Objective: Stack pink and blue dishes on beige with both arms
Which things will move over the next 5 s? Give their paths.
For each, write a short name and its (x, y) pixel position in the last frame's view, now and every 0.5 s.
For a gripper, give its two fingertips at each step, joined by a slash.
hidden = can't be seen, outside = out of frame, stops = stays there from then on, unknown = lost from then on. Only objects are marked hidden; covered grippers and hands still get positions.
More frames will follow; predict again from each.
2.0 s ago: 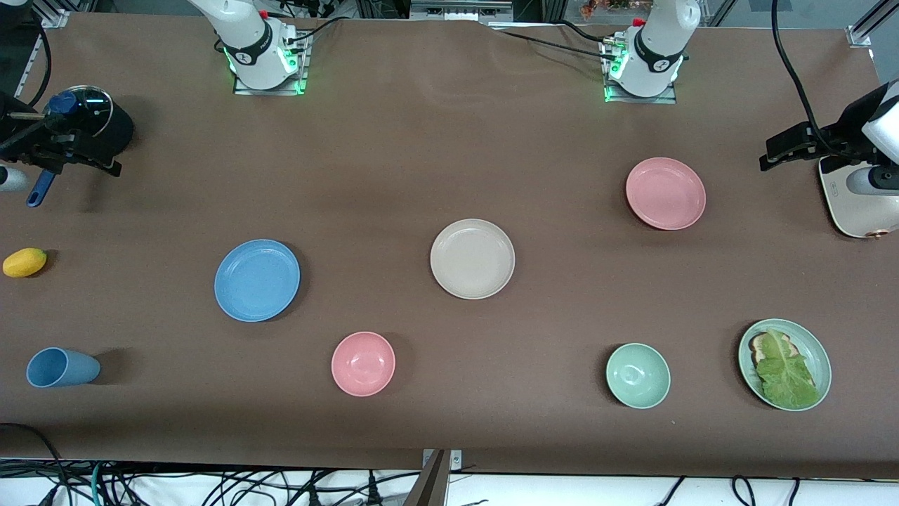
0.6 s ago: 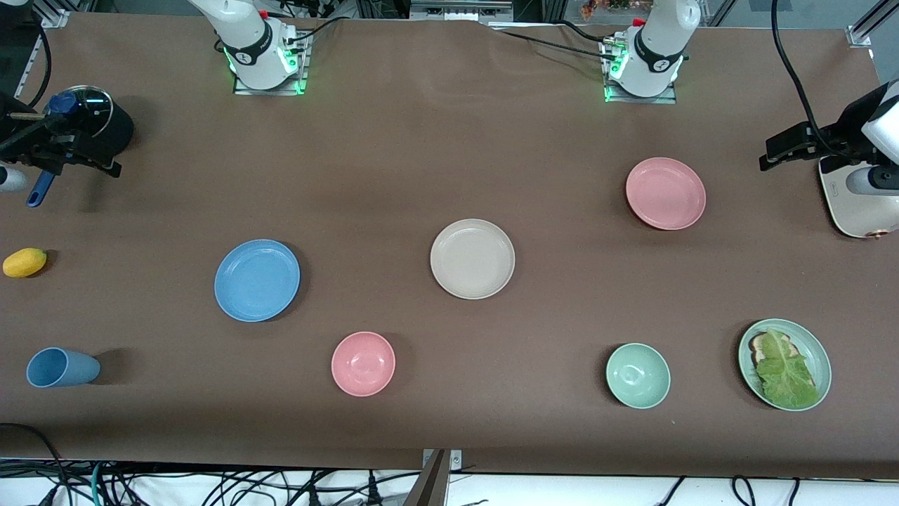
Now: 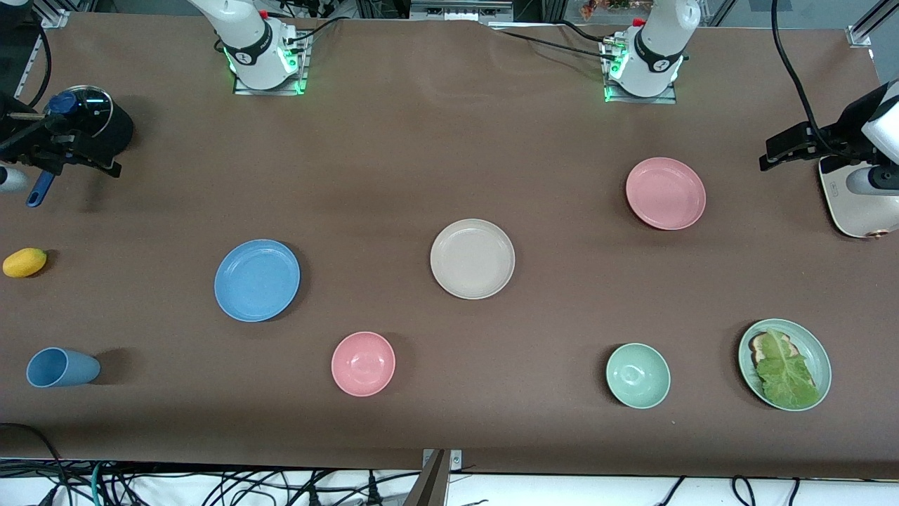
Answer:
robot's left gripper: (763, 164)/(819, 166) (763, 164)/(819, 167) (754, 177)/(807, 179) (720, 219)/(768, 220) (700, 239)/(745, 240) (693, 250)/(735, 250) (700, 233)/(734, 237) (691, 218)/(721, 225) (697, 206)/(724, 215) (691, 197)/(717, 207) (695, 192)/(720, 201)

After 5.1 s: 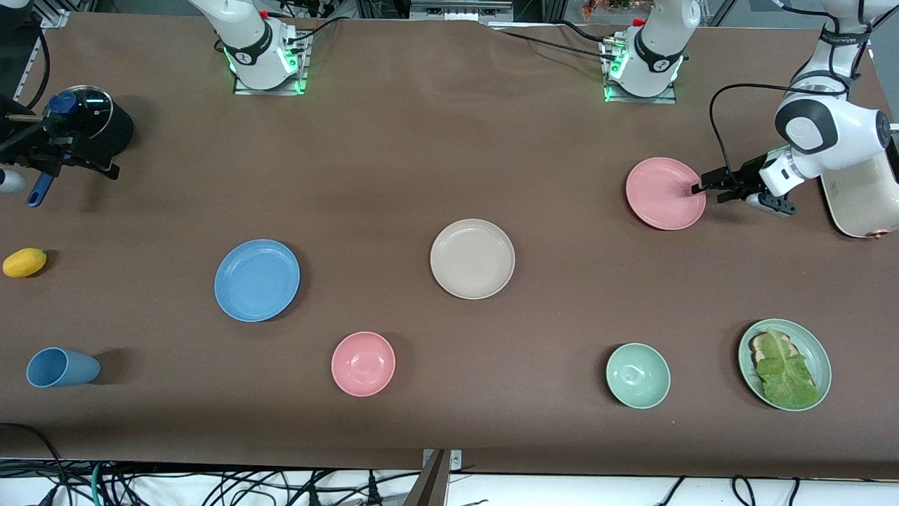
pink plate: (666, 194) (666, 194) (666, 194) (660, 197) (658, 202) (650, 216) (618, 233) (575, 243) (539, 243) (503, 242) (471, 242)
robot's left gripper: (694, 191)/(718, 200) (689, 193)/(711, 199) (689, 197)/(705, 201) (692, 201)/(693, 201) (694, 202)/(695, 202) (685, 219)/(686, 219) (656, 234)/(658, 234) (611, 241)/(612, 241) (571, 241)/(572, 241) (522, 234)/(523, 234) (509, 234)/(510, 233)

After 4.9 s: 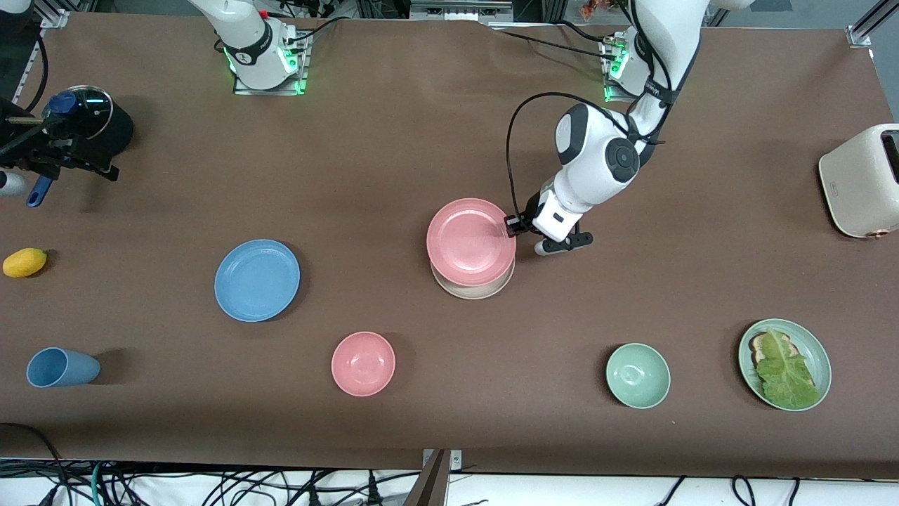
robot's left gripper: (509, 233)/(510, 233) (513, 239)/(515, 239) (510, 245)/(511, 245) (510, 247)/(511, 247) (507, 250)/(518, 249) (505, 256)/(535, 252) (538, 261)/(576, 262) (569, 268)/(611, 273) (635, 279)/(678, 286) (690, 283)/(734, 286) (715, 281)/(757, 283)
robot's right gripper: (60, 175)/(114, 176) (56, 176)/(111, 176) (56, 176)/(111, 176) (56, 176)/(111, 176) (56, 176)/(111, 176) (56, 176)/(111, 176) (57, 177)/(112, 177) (83, 194)/(134, 194) (147, 244)/(187, 246) (185, 261)/(217, 266) (200, 268)/(225, 273)

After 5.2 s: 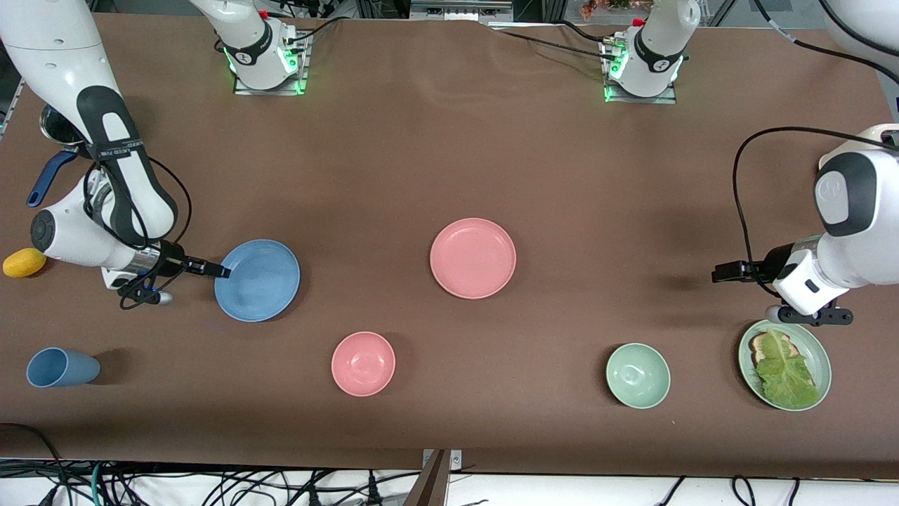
blue plate: (257, 280) (253, 280) (265, 282) (310, 277) (388, 268) (466, 259) stops
robot's left gripper: (715, 276)/(756, 278) (732, 249)/(778, 253) (743, 186)/(791, 192) (763, 166)/(816, 171) (758, 150)/(812, 152) (757, 135)/(811, 137) (751, 139)/(805, 142) (752, 155)/(805, 157) stops
robot's right gripper: (206, 269)/(227, 273) (219, 272)/(221, 272) (218, 274)/(220, 274) (266, 268)/(267, 268) (361, 254)/(363, 254) (427, 246)/(429, 246) (434, 244)/(437, 245) (395, 252)/(423, 259) (306, 259)/(348, 263) (191, 227)/(240, 225) (75, 190)/(129, 194)

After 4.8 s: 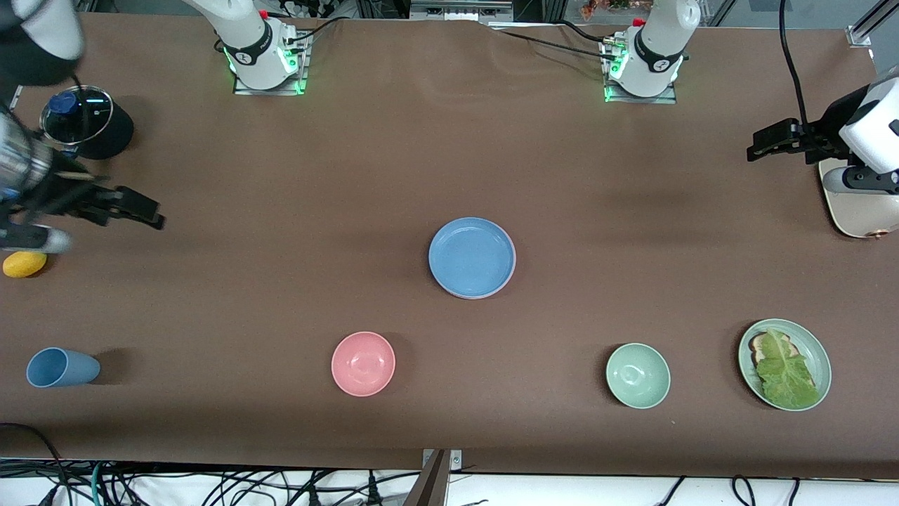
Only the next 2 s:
robot's left gripper: (750, 154)/(804, 157) (733, 151)/(788, 157) stops
robot's right gripper: (110, 220)/(161, 223) (83, 163)/(140, 167) (71, 170)/(126, 173) (71, 176)/(125, 179) (70, 177)/(125, 180)

